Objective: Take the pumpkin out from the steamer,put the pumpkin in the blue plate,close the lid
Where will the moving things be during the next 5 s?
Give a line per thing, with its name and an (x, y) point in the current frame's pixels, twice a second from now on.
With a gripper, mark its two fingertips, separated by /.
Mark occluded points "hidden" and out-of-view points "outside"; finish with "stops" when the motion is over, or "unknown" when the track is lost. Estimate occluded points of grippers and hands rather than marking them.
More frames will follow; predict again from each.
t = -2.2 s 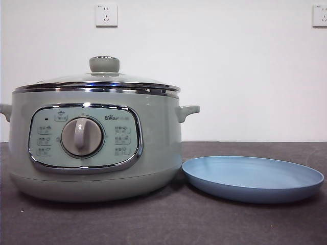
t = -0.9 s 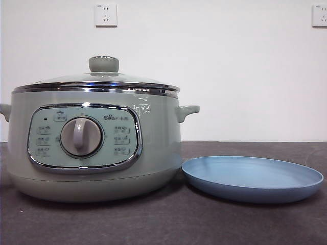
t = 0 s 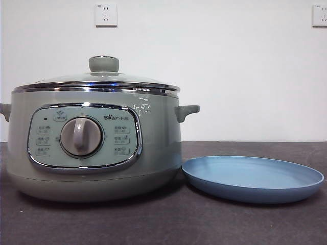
glass steamer lid: (97, 78) (97, 78) (97, 78) (97, 78) (97, 78) (96, 74) (82, 39) hidden hidden hidden hidden
left gripper: outside (40, 10)/(60, 0) (86, 40)/(114, 21) (94, 70)/(127, 61) (95, 71)/(122, 66) (94, 65)/(116, 63) outside outside outside outside outside
right gripper: outside outside outside outside outside outside (270, 1)/(272, 3) (219, 31)/(221, 34) (151, 79)/(171, 84) (86, 127)/(125, 135) (175, 40)/(217, 33)

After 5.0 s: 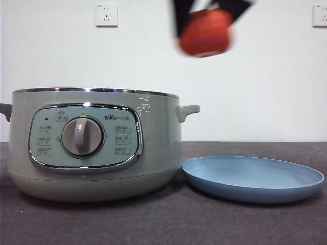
glass steamer lid: hidden hidden hidden hidden (62, 19) (87, 55) (96, 76) (96, 78) stops
orange pumpkin: (205, 32) (285, 53) (263, 130) (259, 159) (261, 165) stops
left gripper: outside outside outside outside outside (82, 42)/(106, 40) (95, 69)/(117, 67) (95, 71)/(118, 69) (91, 62)/(120, 55) outside outside
right gripper: (179, 36)/(221, 28) (253, 61)/(300, 45) (234, 136)/(281, 124) (229, 160)/(277, 151) (231, 134)/(280, 133) (243, 29)/(291, 45) (255, 3)/(304, 24) (256, 6)/(306, 26) (259, 9)/(309, 29) outside outside

